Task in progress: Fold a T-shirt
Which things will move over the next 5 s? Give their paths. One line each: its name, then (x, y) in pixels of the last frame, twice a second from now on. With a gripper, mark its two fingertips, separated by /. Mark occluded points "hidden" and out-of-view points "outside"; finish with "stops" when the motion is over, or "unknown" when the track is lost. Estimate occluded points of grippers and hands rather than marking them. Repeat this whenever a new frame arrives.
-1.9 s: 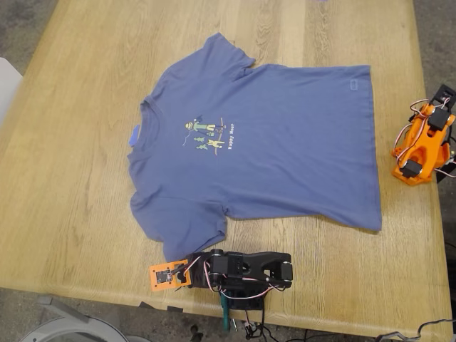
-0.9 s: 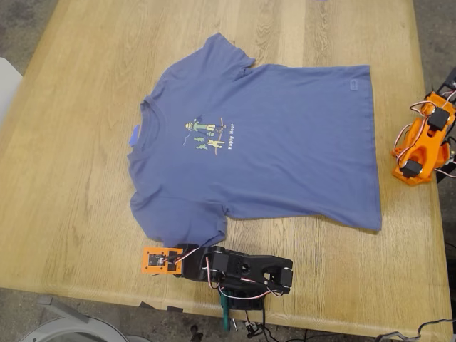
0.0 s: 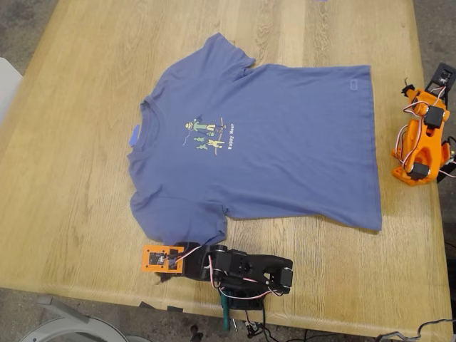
left gripper: (161, 279)/(165, 261) (170, 282)/(177, 255) (179, 285)/(189, 249) (186, 284)/(198, 240) (172, 253)/(188, 211) (162, 220)/(181, 183) (155, 199)/(175, 167) (142, 184)/(162, 154) (129, 184)/(147, 155) (126, 187)/(144, 159) (125, 189)/(144, 164)
right gripper: (405, 89)/(420, 93) (400, 90)/(420, 92) (394, 91)/(420, 91) (389, 90)/(420, 87) (383, 83)/(410, 74) (364, 92)/(383, 77) (339, 118)/(348, 98) (311, 140)/(314, 118) (288, 159)/(290, 135) (280, 165)/(281, 142) (275, 172)/(276, 149)

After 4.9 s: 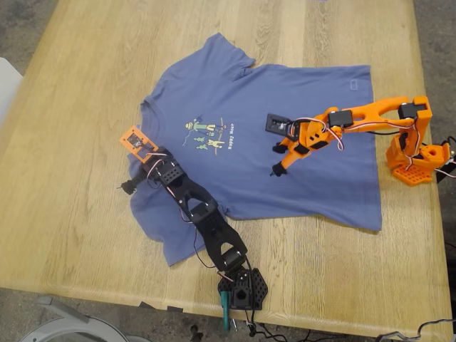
left gripper: (125, 189)/(144, 163) (124, 191)/(145, 167) (123, 185)/(145, 168) (127, 178)/(144, 167) (130, 174)/(143, 166) (132, 171)/(142, 166) (134, 169)/(141, 165) (136, 169)/(143, 165) (143, 168)/(150, 164) (159, 164)/(164, 161) (171, 154)/(177, 152)
right gripper: (275, 172)/(276, 149) (274, 173)/(275, 151) (279, 178)/(280, 157) (280, 178)/(280, 158) (278, 179)/(278, 160) (276, 181)/(277, 162) (275, 183)/(276, 164) (274, 185)/(277, 166) (264, 184)/(267, 167) (255, 180)/(259, 168) (253, 174)/(255, 164)

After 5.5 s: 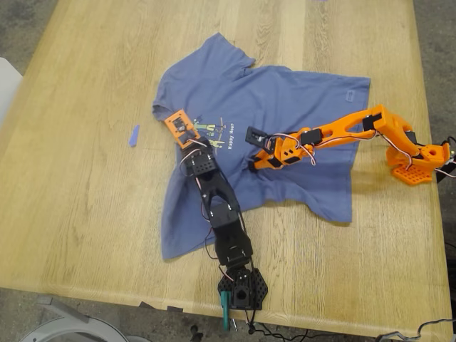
blue T-shirt: (256, 140) (262, 134) (272, 129) (276, 125) (280, 122) stops
left gripper: (184, 145)/(190, 143) (207, 135)/(213, 133) (244, 133)/(250, 132) (271, 136)/(277, 136) (294, 140)/(301, 141) (315, 146)/(321, 148) (326, 151)/(331, 155) (331, 157)/(336, 160) (322, 153)/(349, 169) (322, 148)/(349, 169) (325, 151)/(345, 166)
right gripper: (251, 167)/(252, 161) (259, 145)/(259, 140) (266, 134)/(266, 129) (269, 124)/(269, 119) (271, 113)/(271, 109) (273, 111)/(273, 107) stops

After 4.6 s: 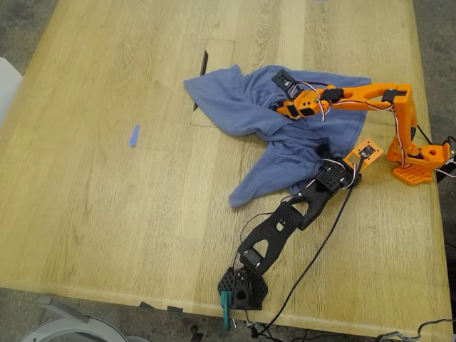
blue T-shirt: (283, 124) (283, 124) (283, 124) (280, 122) (278, 121) (277, 119) (275, 117) (274, 115) (275, 115) (279, 118) (285, 123)
left gripper: (322, 148)/(349, 168) (326, 152)/(344, 165) (327, 156)/(335, 161) (317, 150)/(323, 155) (307, 147)/(312, 151) (302, 138)/(308, 142) (300, 127)/(306, 132) (295, 117)/(302, 121) (283, 106)/(292, 110) (275, 101)/(287, 106) (269, 99)/(284, 105)
right gripper: (274, 110)/(274, 106) (275, 110)/(275, 106) (276, 110)/(276, 106) (277, 110)/(277, 106) (283, 109)/(283, 104) (287, 104)/(287, 98) (289, 97)/(289, 91) (292, 89)/(293, 83) (298, 79)/(299, 73) (306, 74)/(309, 67) (317, 70)/(320, 63)

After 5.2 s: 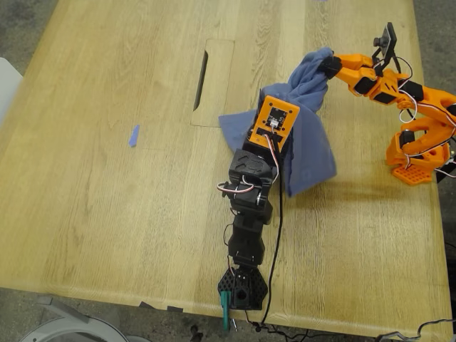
blue T-shirt: (287, 125) (295, 123) (316, 123) (333, 137) (350, 155) (350, 162) (346, 170) (342, 173) (339, 174) (336, 175) (330, 177)
left gripper: (267, 98)/(283, 105) (265, 101)/(286, 110) (271, 108)/(297, 119) (290, 125)/(314, 141) (321, 145)/(341, 171) (338, 164)/(355, 197) (333, 177)/(345, 201) (324, 178)/(335, 195) (316, 175)/(326, 189) (306, 172)/(317, 183) (292, 166)/(302, 174)
right gripper: (321, 69)/(324, 62) (339, 60)/(341, 52) (362, 60)/(365, 51) (379, 68)/(383, 59) (393, 75)/(396, 66) (396, 85)/(399, 75) (393, 97)/(396, 87) (384, 106)/(387, 96) (374, 114)/(377, 105) (363, 121)/(365, 112) (345, 122)/(347, 114)

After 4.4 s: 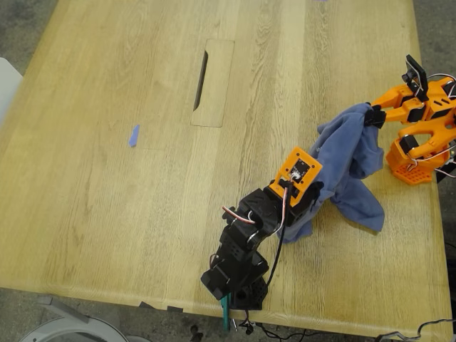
blue T-shirt: (337, 175) (331, 177) (325, 179) (319, 180) (312, 178) (302, 171) (289, 160) (276, 148) (269, 140) (272, 138) (275, 138)
left gripper: (309, 173)/(320, 185) (294, 167)/(305, 175) (280, 161)/(289, 166) (264, 154)/(273, 157) (244, 145)/(253, 146) (224, 136)/(233, 135) (205, 127)/(213, 126) (186, 119)/(193, 116) (178, 115)/(186, 113) (190, 121)/(197, 118) (207, 130)/(214, 128)
right gripper: (366, 120)/(368, 111) (349, 122)/(351, 113) (332, 123)/(333, 115) (314, 124)/(315, 116) (294, 118)/(295, 111) (278, 109)/(279, 103) (268, 97)/(269, 91) (257, 84)/(259, 79) (255, 75)/(257, 70) (267, 71)/(267, 66) (282, 73)/(282, 69)

